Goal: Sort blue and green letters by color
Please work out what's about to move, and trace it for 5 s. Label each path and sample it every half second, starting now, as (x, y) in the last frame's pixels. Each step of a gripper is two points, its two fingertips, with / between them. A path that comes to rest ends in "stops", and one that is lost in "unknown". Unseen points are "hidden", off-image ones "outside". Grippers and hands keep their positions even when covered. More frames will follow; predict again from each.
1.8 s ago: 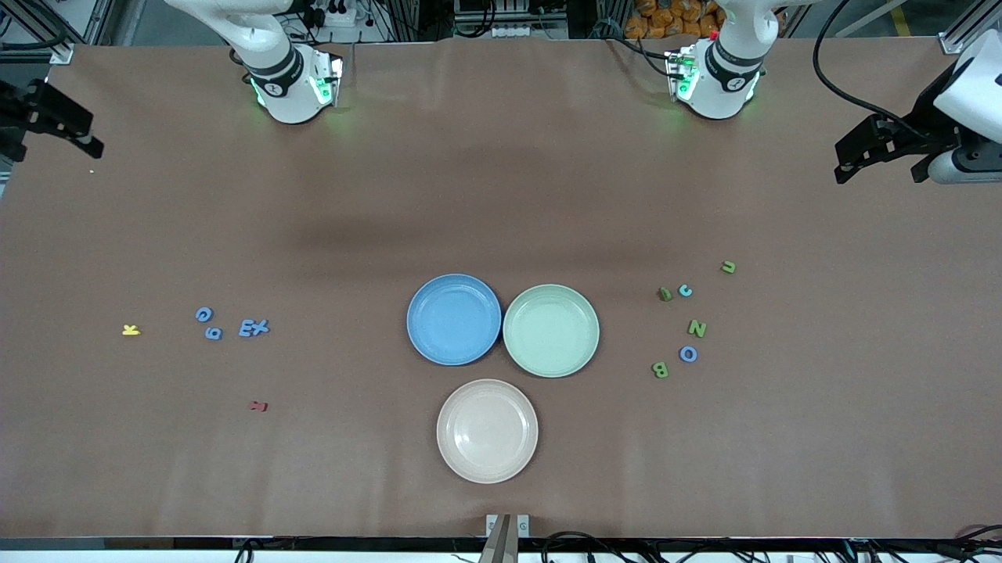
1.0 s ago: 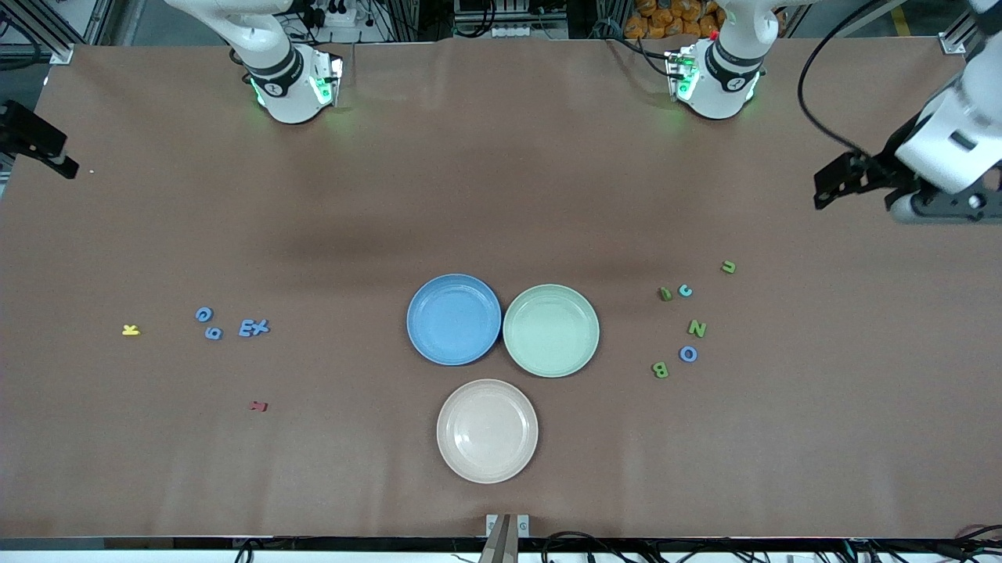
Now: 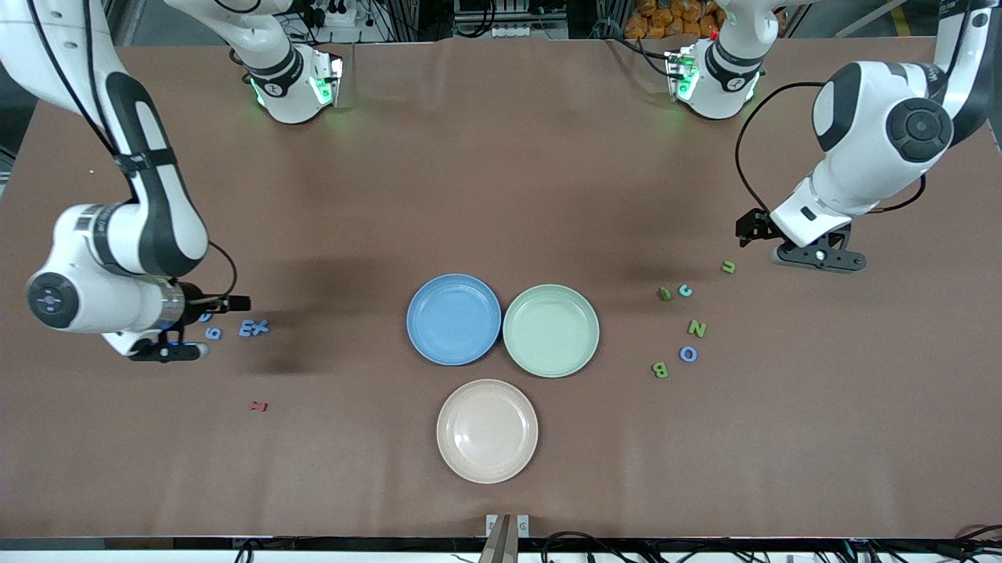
blue letter X: (261, 327) (261, 327) (261, 327) hidden hidden hidden hidden (261, 327) (261, 327) (275, 328) (334, 322)
robot's left gripper: (743, 244)/(792, 251) (736, 244)/(781, 259) (727, 247)/(764, 262) (725, 256)/(758, 272) (724, 260)/(751, 274) (716, 260)/(738, 271) (714, 261)/(734, 271) (715, 262)/(735, 273) (717, 266)/(734, 275) (724, 272)/(734, 277) (718, 283)/(730, 288)
robot's right gripper: (206, 305)/(248, 304) (256, 308)/(295, 304) (233, 318)/(268, 311) (236, 329)/(273, 321) (244, 341)/(281, 327) (239, 341)/(276, 326) (239, 338)/(276, 324) (241, 333)/(278, 319) (252, 330)/(269, 324) (258, 330)/(272, 325) (338, 317)/(352, 315)

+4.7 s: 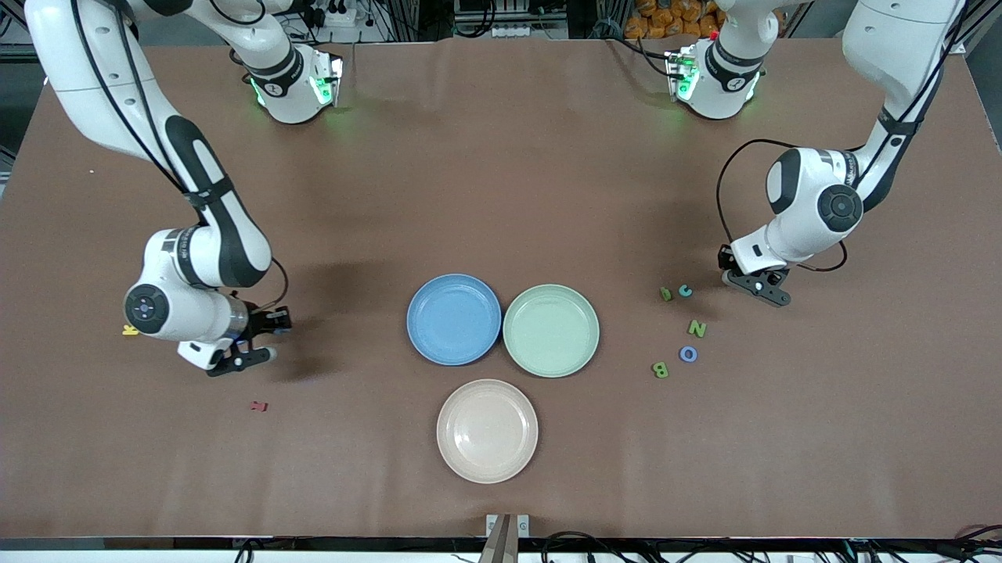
blue letter X: (282, 328) (361, 320) (439, 311) (462, 308) stops
robot's left gripper: (725, 277)/(736, 282) (697, 282)/(709, 287) (612, 285)/(624, 288) (556, 304)/(569, 305) (548, 322)/(575, 323) (602, 308)/(647, 304) (623, 291)/(666, 286) (633, 292)/(672, 286) (635, 290)/(669, 284) (648, 291)/(681, 288) (650, 291)/(680, 288)
robot's right gripper: (275, 327)/(290, 323) (373, 307)/(387, 308) (440, 295)/(459, 301) (381, 323)/(415, 338) (287, 353)/(322, 366) (226, 356)/(263, 355) (217, 347)/(254, 331) (219, 339)/(256, 323) (220, 338)/(257, 322) (232, 336)/(247, 330) (242, 335)/(253, 330)

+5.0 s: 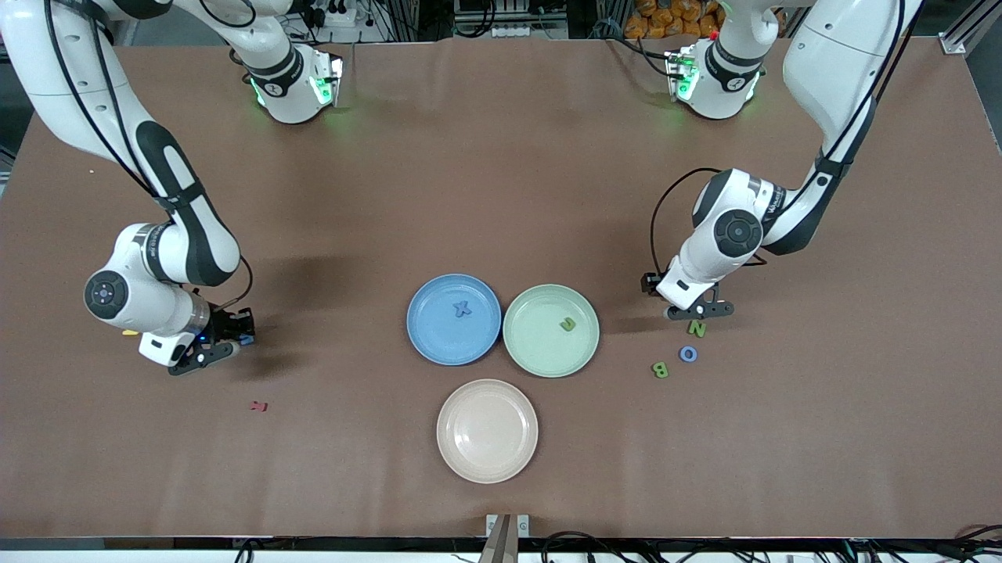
blue letter E: (246, 336) (319, 331) (393, 326) (441, 323) stops
robot's left gripper: (650, 291)/(681, 288) (656, 290)/(667, 290) (659, 291)/(663, 290) (656, 294)/(661, 293) (623, 303)/(628, 303) (568, 299)/(572, 299) (548, 308)/(566, 307) (597, 339)/(639, 339) (636, 348)/(675, 351) (646, 353)/(681, 357) (646, 363)/(680, 366)
robot's right gripper: (239, 335)/(251, 331) (313, 326)/(325, 324) (413, 301)/(425, 303) (409, 308)/(443, 319) (326, 328)/(364, 336) (198, 338)/(238, 339) (197, 343)/(236, 344) (193, 336)/(231, 340) (194, 328)/(231, 334) stops

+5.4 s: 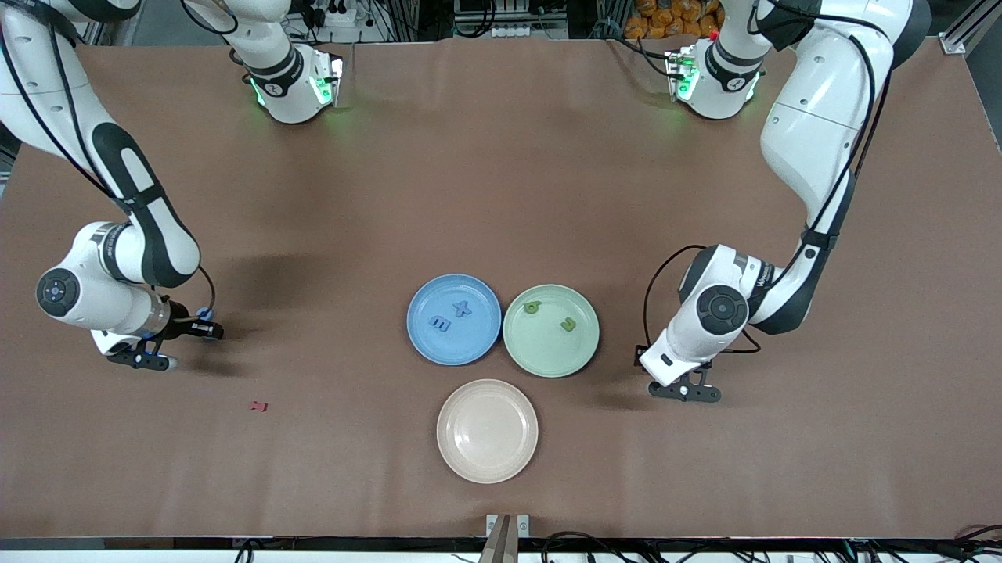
blue letter G: (213, 333) hidden hidden hidden (437, 341) stops
robot's left gripper: (645, 368)/(676, 371) (650, 370)/(671, 371) (650, 370)/(662, 371) (591, 350)/(604, 350) (547, 326)/(564, 325) (589, 311)/(635, 308) (675, 314)/(721, 323) (694, 307)/(735, 320) (684, 309)/(722, 323) (681, 319)/(716, 332) (680, 320)/(710, 331)
robot's right gripper: (204, 331)/(219, 333) (222, 341)/(237, 344) (304, 338)/(317, 345) (424, 312)/(436, 322) (394, 314)/(421, 342) (282, 328)/(317, 345) (215, 321)/(255, 329) (177, 308)/(217, 308) (181, 318)/(219, 315) stops

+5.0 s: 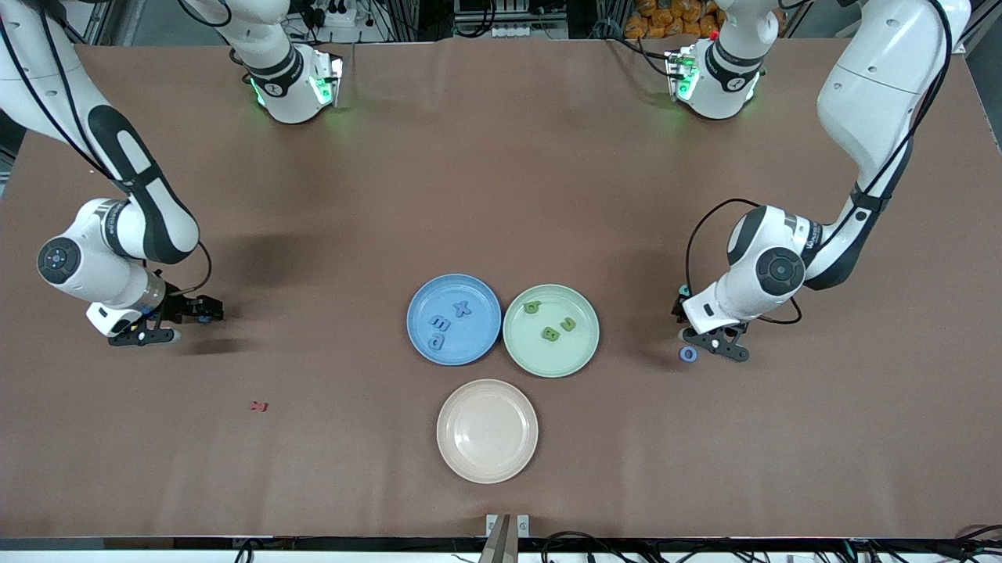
rounded blue letter: (204, 314) hidden hidden hidden (385, 339) (436, 336) (453, 335) stops
robot's left gripper: (680, 320)/(710, 331) (691, 326)/(705, 331) (665, 328)/(679, 332) (579, 306)/(594, 309) (538, 296)/(562, 300) (542, 317)/(588, 323) (618, 342)/(670, 345) (684, 319)/(744, 314) (763, 277)/(825, 270) (842, 240)/(902, 236) (843, 236)/(904, 232)
robot's right gripper: (180, 319)/(219, 315) (193, 320)/(210, 319) (194, 320)/(209, 319) (245, 346)/(261, 347) (373, 340)/(387, 343) (424, 321)/(446, 332) (401, 321)/(435, 339) (311, 357)/(352, 367) (256, 350)/(298, 352) (237, 293)/(283, 293) (208, 254)/(261, 248)

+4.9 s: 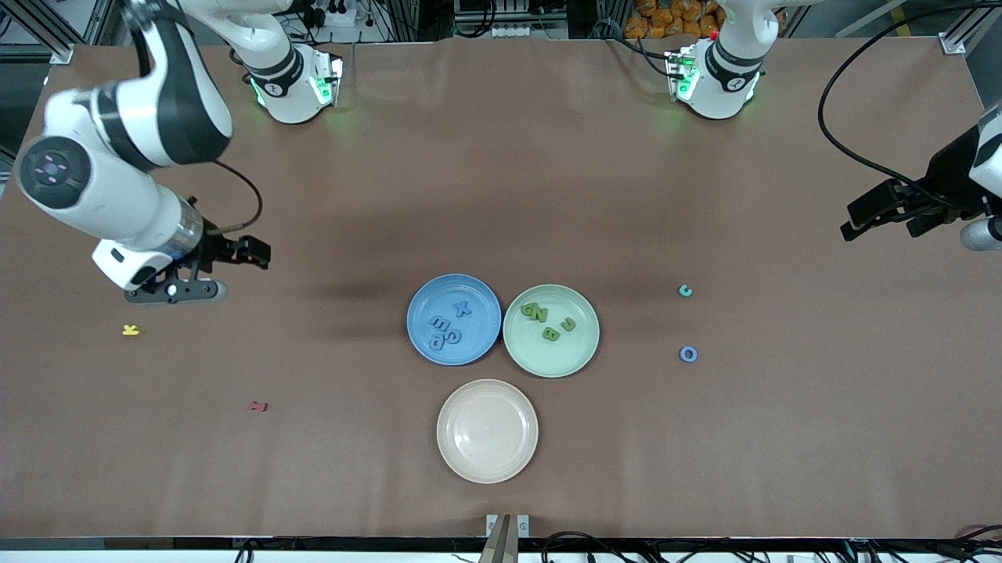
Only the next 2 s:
robot's right gripper: (213, 268)/(264, 264) (165, 241)/(225, 233) (135, 231)/(198, 223) (120, 240)/(185, 235) (119, 240)/(183, 236)

